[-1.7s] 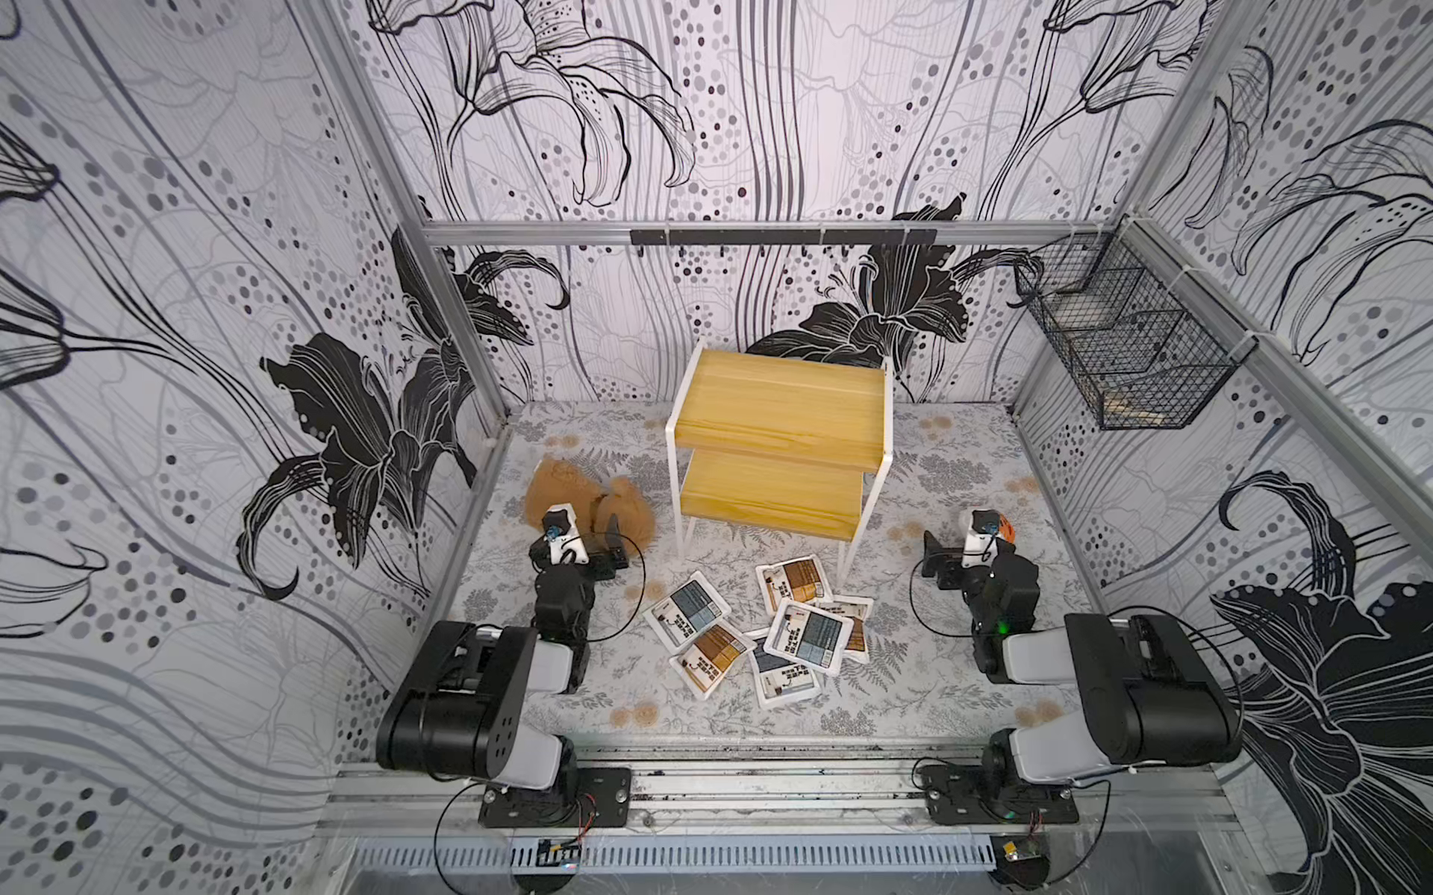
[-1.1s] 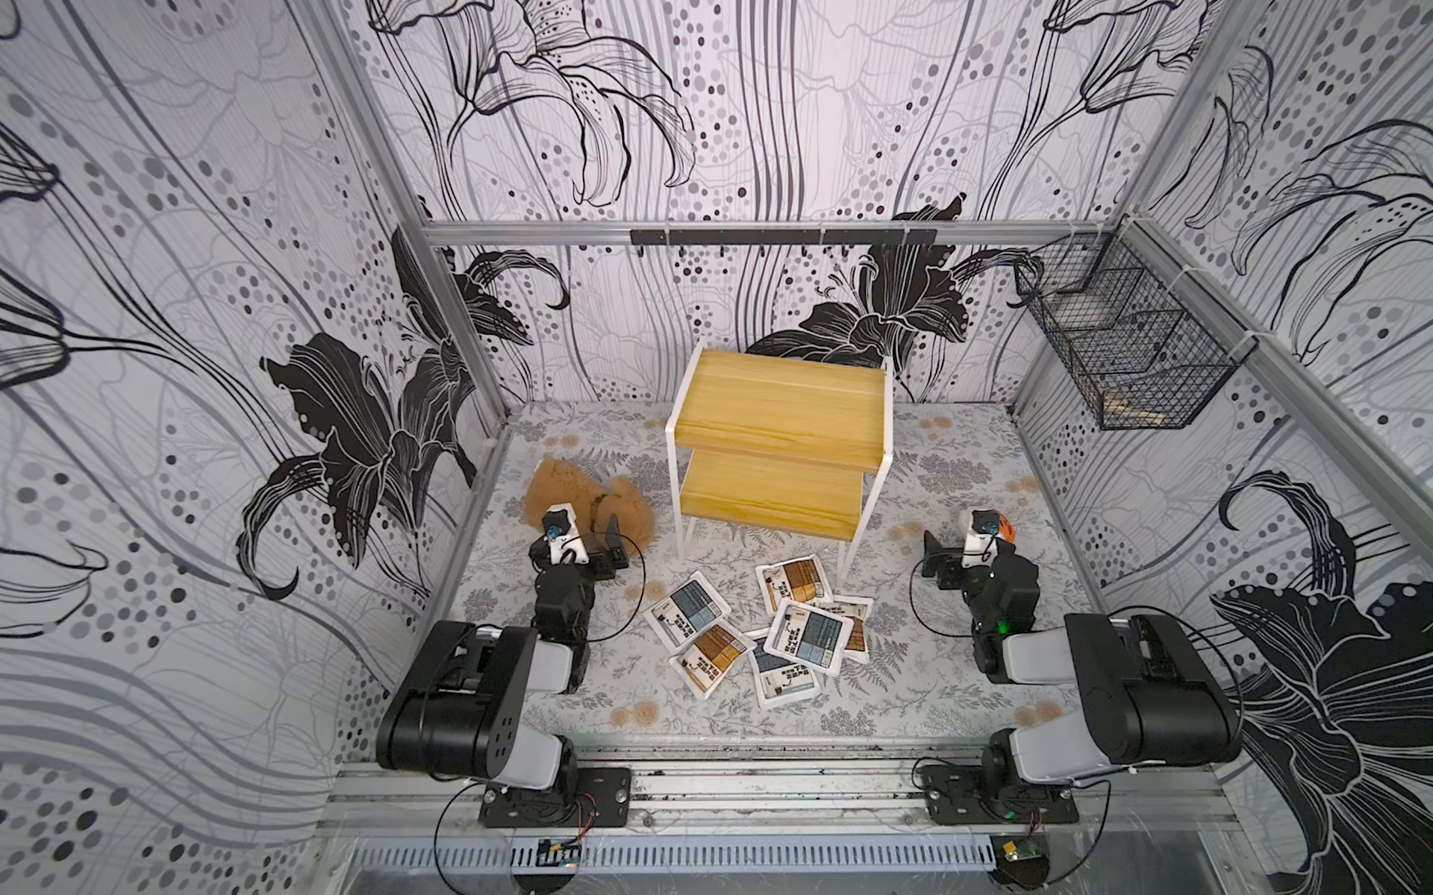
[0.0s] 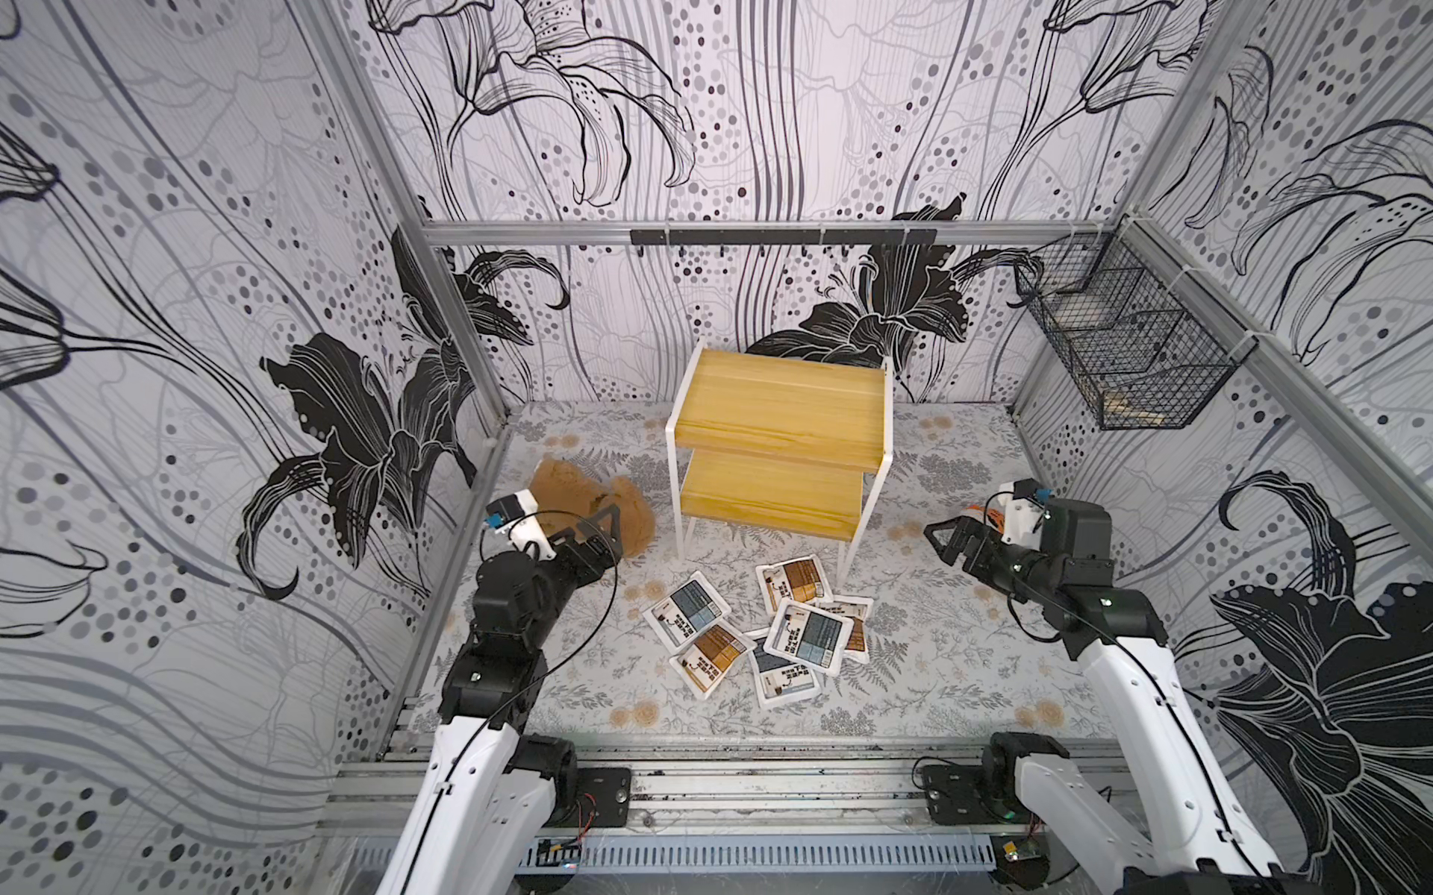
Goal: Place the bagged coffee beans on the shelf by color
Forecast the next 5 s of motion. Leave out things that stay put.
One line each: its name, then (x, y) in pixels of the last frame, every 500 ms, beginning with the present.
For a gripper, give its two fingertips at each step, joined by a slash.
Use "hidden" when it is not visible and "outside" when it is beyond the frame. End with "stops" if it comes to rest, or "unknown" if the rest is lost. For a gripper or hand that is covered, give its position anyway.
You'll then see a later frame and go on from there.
robot's left gripper: (577, 530)/(619, 511) (652, 581)/(691, 569) (673, 591)/(710, 583) (674, 591)/(711, 584) (706, 606)/(743, 605) (752, 643)/(794, 644) (758, 636)/(799, 631) (758, 637)/(798, 632) (758, 636)/(798, 631) (753, 639)/(793, 634) (755, 628)/(791, 622)
robot's right gripper: (926, 530)/(967, 552) (896, 589)/(924, 617) (848, 569)/(881, 592) (848, 529)/(886, 550) (850, 540)/(890, 558) (842, 627)/(874, 645) (840, 660)/(864, 679) (826, 662)/(847, 678) (823, 660)/(838, 671) (828, 658)/(830, 660) (834, 639)/(836, 640)

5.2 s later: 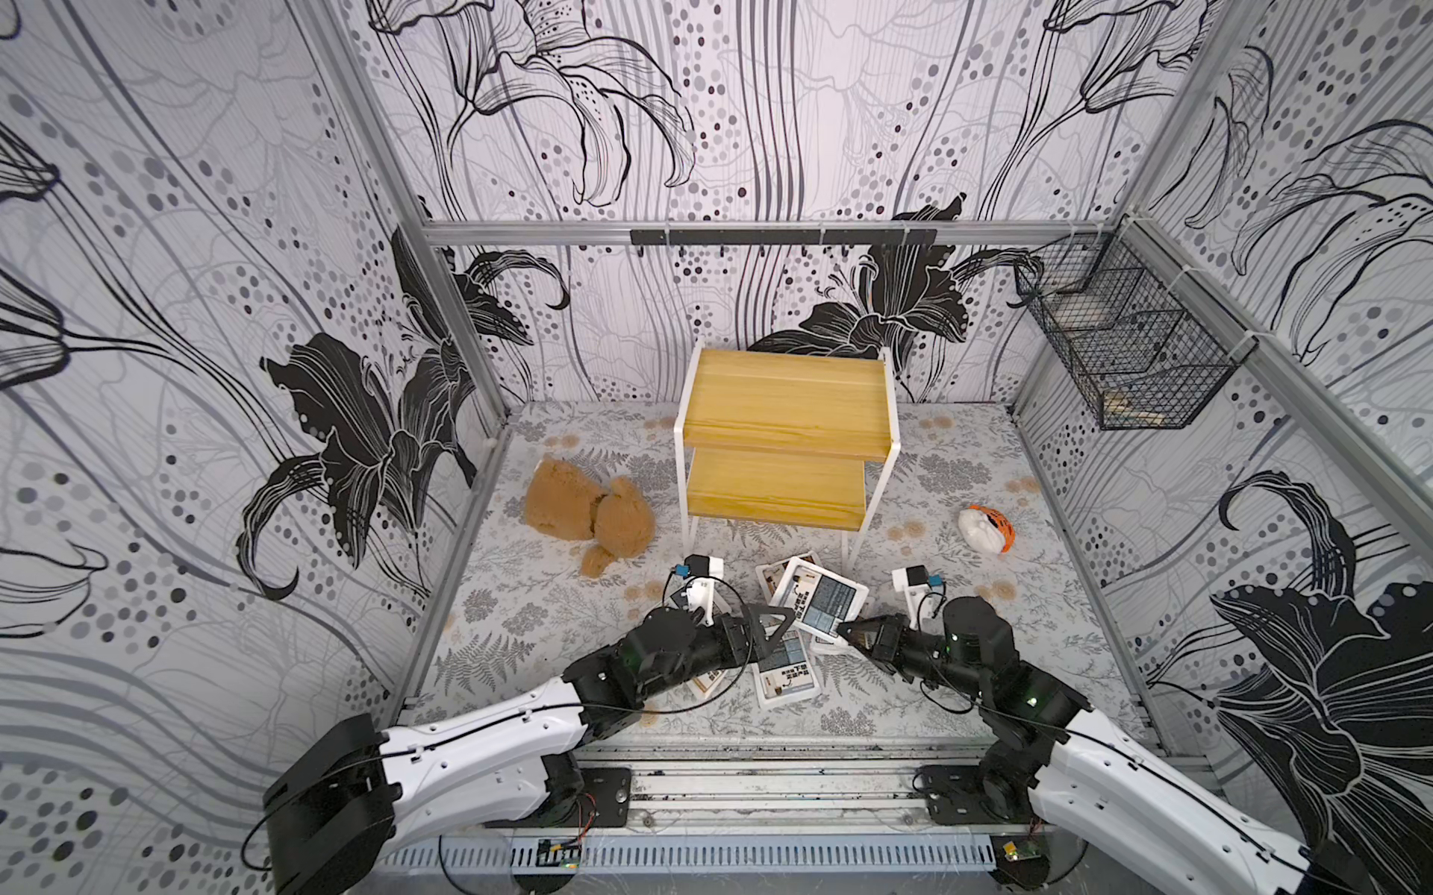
blue-label coffee bag: (820, 600) (804, 568) (788, 562) (781, 561) (781, 553) (785, 558) (783, 561) (779, 557) (779, 557) (775, 514) (760, 436)
robot's left gripper: (760, 625)/(793, 616) (777, 599)/(799, 592) (776, 578)/(789, 575) (782, 571)/(785, 570) (783, 552)/(785, 551) (776, 559)/(778, 558) (773, 559)/(775, 559) (770, 555)/(772, 555) (768, 556)/(769, 556) (721, 533)/(737, 528) (648, 529)/(678, 518)
robot's right gripper: (838, 631)/(839, 632) (829, 588)/(830, 589) (809, 600)/(809, 601) (807, 599)/(813, 604) (819, 568)/(843, 568) (805, 497)/(833, 496) (791, 530)/(806, 528) (792, 539)/(797, 538) (791, 546)/(791, 546) (794, 520)/(794, 520) (775, 399)/(775, 400)

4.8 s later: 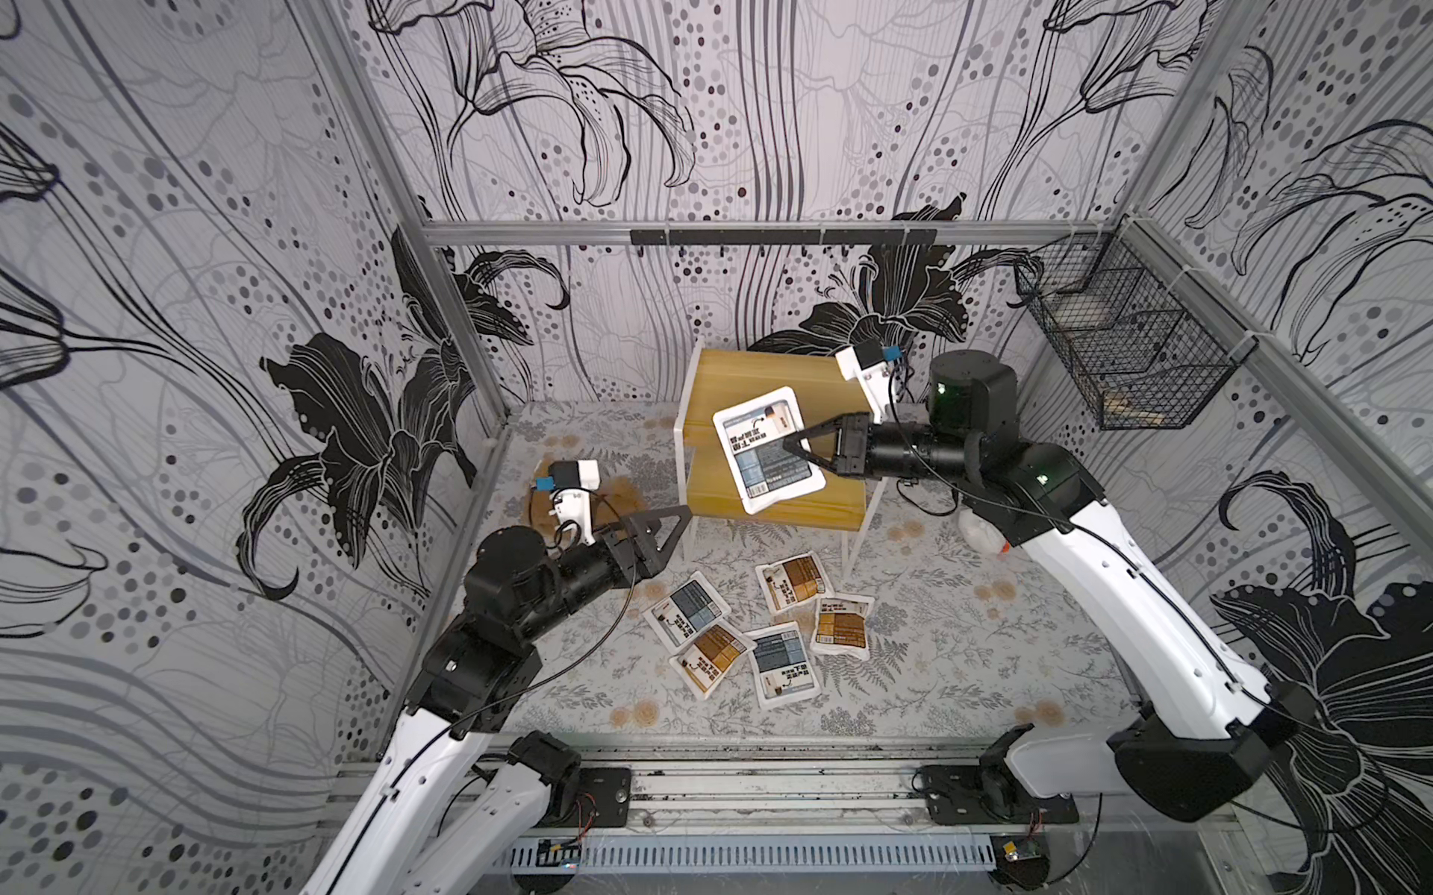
blue-label coffee bag: (768, 450) (748, 416) (732, 390) stops
robot's left gripper: (662, 521)/(690, 513) (641, 543)/(673, 530) (639, 548)/(672, 534) (641, 551)/(674, 536) (649, 555)/(682, 539) (667, 589)/(696, 570) (723, 655)/(755, 640) (762, 668)/(795, 653) (763, 674)/(797, 659) stops
robot's right gripper: (788, 441)/(789, 441) (753, 386)/(754, 387) (749, 379)/(754, 385) (737, 367)/(764, 396) (749, 377)/(786, 401) (766, 519)/(808, 523) (808, 652)/(848, 657) (799, 671)/(834, 676) (793, 673)/(826, 679) (788, 671)/(814, 676) (801, 669)/(803, 669)

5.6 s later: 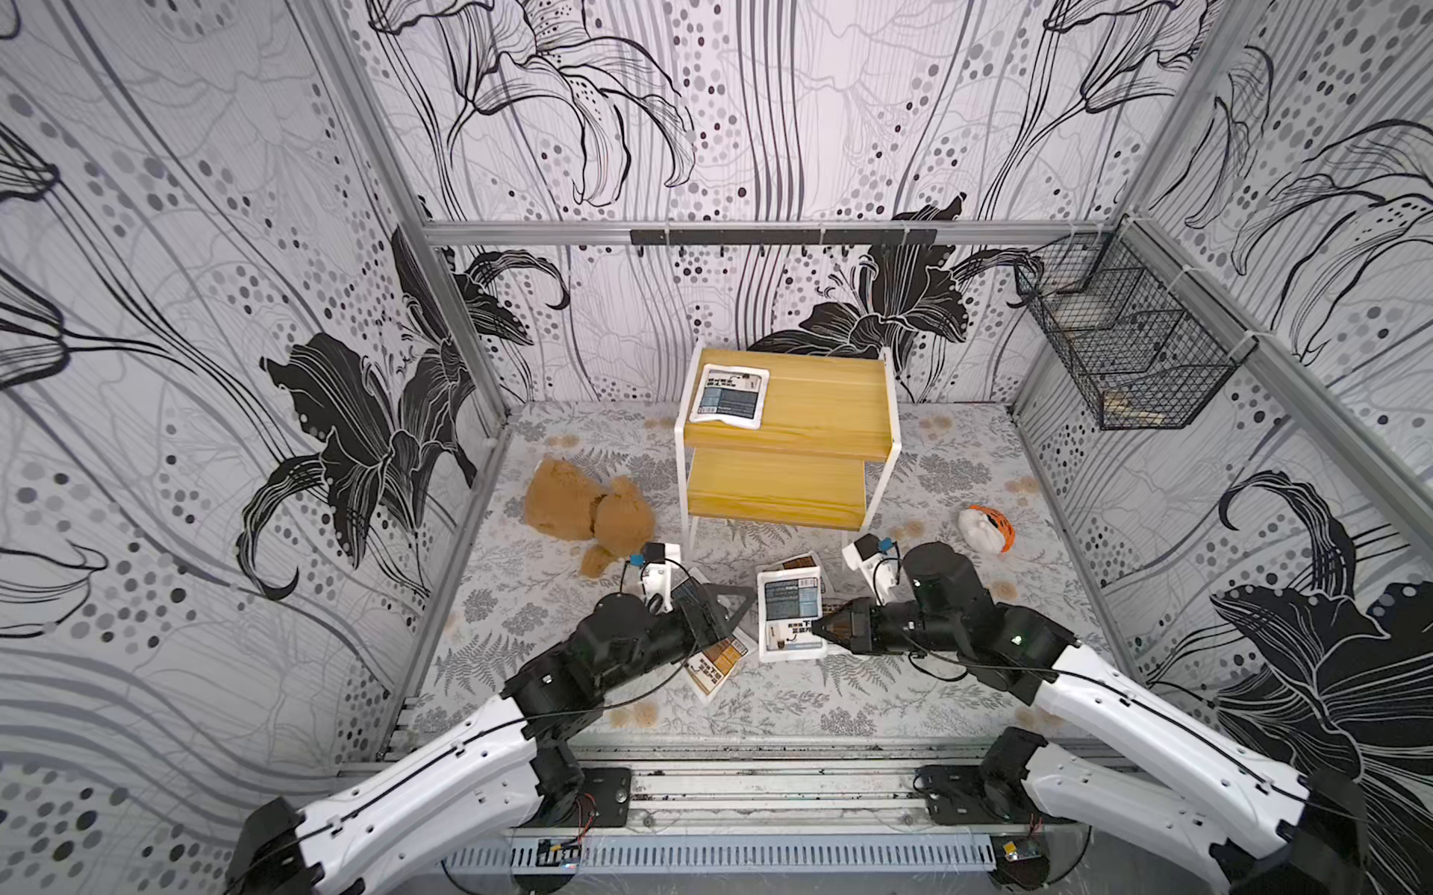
blue-label coffee bag: (790, 613) (782, 470) (773, 439) (760, 510) (751, 548) (750, 554) (750, 555) (739, 534) (707, 459) (680, 406) (668, 401)
robot's left gripper: (730, 615)/(757, 599) (690, 580)/(710, 568) (679, 548)/(711, 543) (720, 486)/(776, 502) (704, 470)/(756, 485) (743, 489)/(768, 499) (752, 490)/(753, 490) (731, 478)/(731, 478) (675, 416)/(675, 416) (621, 385)/(621, 385) (608, 387)/(608, 387)
robot's right gripper: (814, 629)/(814, 630) (808, 501)/(809, 501) (797, 430)/(798, 430) (789, 531)/(789, 531) (784, 545)/(785, 545) (782, 553)/(782, 553) (781, 553)/(782, 552) (777, 546)/(793, 529) (795, 495)/(812, 490) (702, 501)/(719, 481) (677, 455)/(695, 437)

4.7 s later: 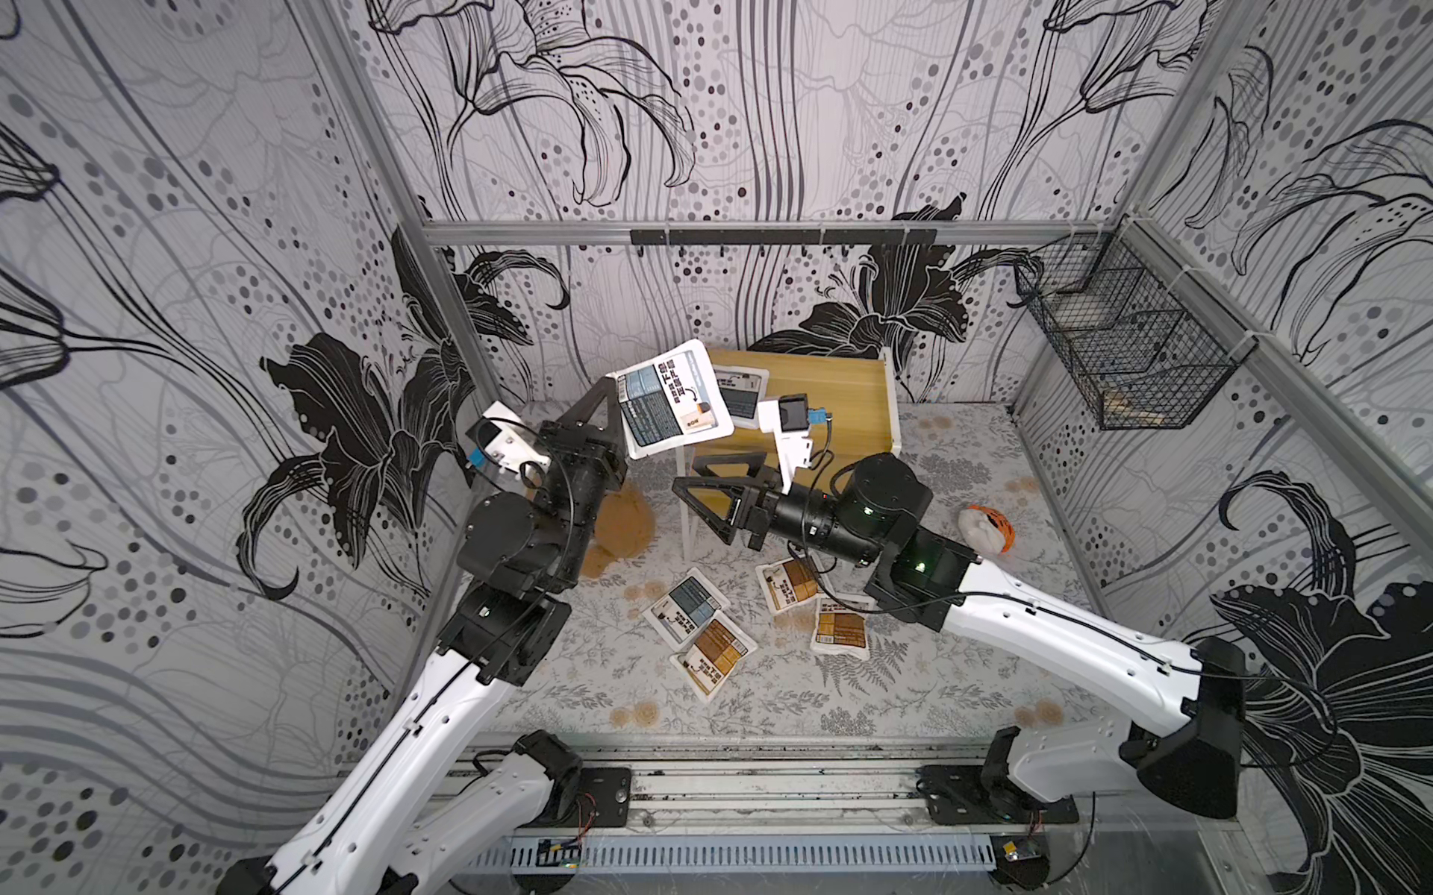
blue-label coffee bag: (669, 398) (668, 403) (673, 401) (779, 379) (777, 434) (769, 461) (781, 438) (801, 399) (822, 355) (803, 378) (801, 394)
robot's left gripper: (611, 383)/(611, 383) (609, 390)/(609, 390) (612, 392)/(609, 386) (680, 387)/(696, 373) (736, 433)/(748, 427) (744, 436)/(745, 436) (732, 425)/(732, 425) (724, 419)/(726, 416) (684, 448)/(701, 441) (675, 514)/(696, 508) (675, 524)/(696, 518)
robot's right gripper: (678, 481)/(697, 461) (670, 437)/(686, 422) (674, 426)/(676, 425) (810, 374)/(811, 374) (789, 466)/(789, 466) (788, 469)/(789, 470) (785, 482)/(788, 483) (775, 476)/(775, 476) (837, 389)/(838, 390) (821, 408)/(822, 409) (821, 418)/(822, 419)

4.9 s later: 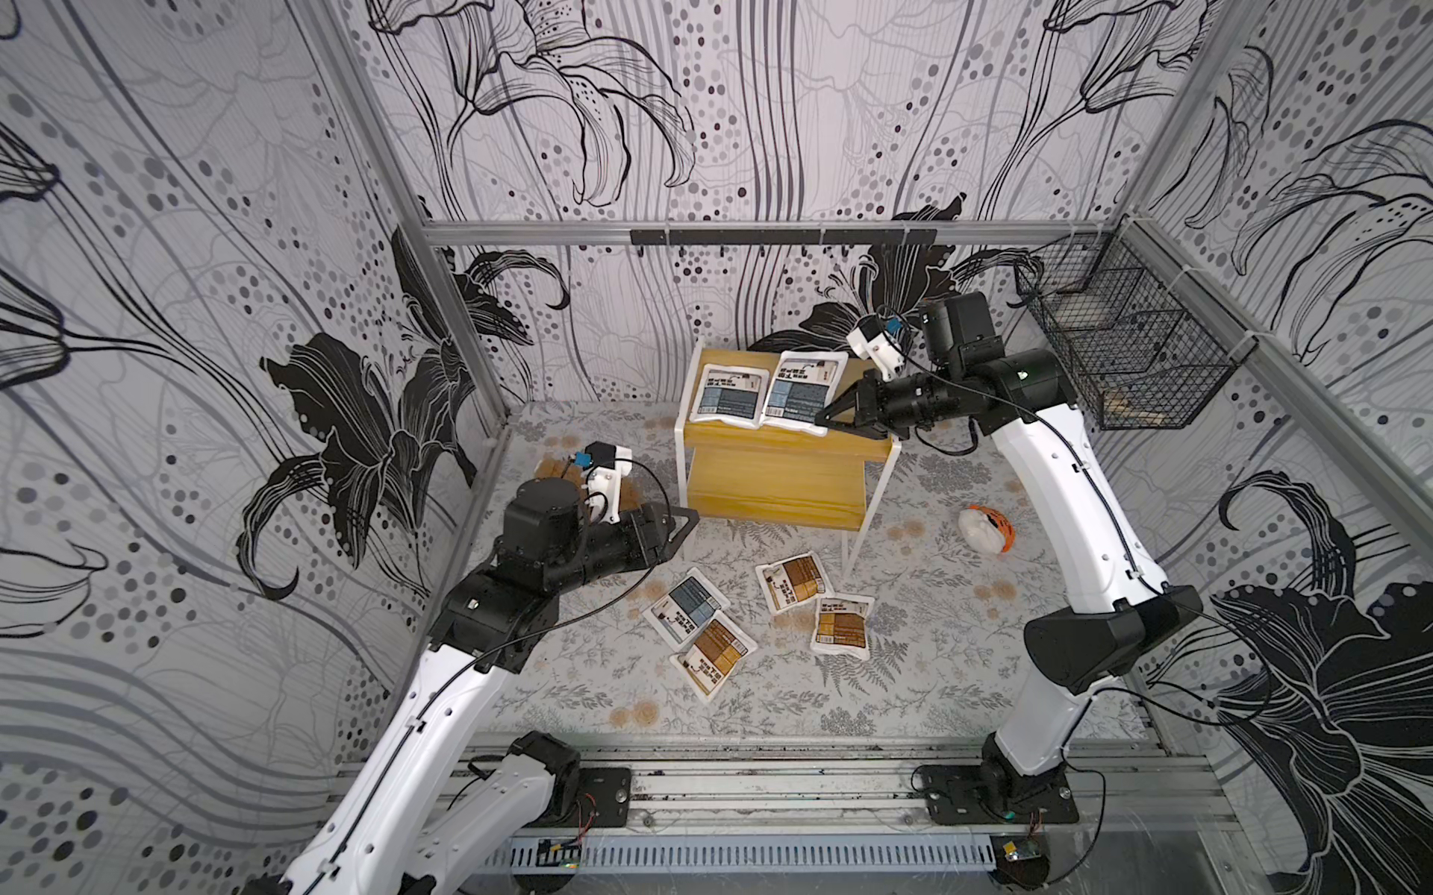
orange-label coffee bag: (712, 656) (712, 656) (712, 656) (712, 656) (712, 656) (712, 656) (712, 656) (712, 656) (720, 662) (738, 669) (754, 669)
robot's left gripper: (675, 523)/(696, 517) (676, 524)/(696, 519) (675, 524)/(697, 519) (667, 532)/(691, 523) (646, 573)/(676, 555) (646, 593)/(680, 585) (652, 584)/(685, 584) (660, 595)/(691, 597) (674, 613)/(695, 614) (706, 622)/(708, 622) (701, 614)/(703, 613)
robot's right gripper: (821, 417)/(823, 418) (815, 419)/(823, 423) (813, 402)/(841, 413) (826, 391)/(862, 402) (789, 545)/(821, 539) (789, 623)/(825, 616) (792, 635)/(829, 632) (790, 616)/(827, 618) (753, 616)/(792, 617) (748, 632)/(789, 630) (765, 629)/(804, 626)

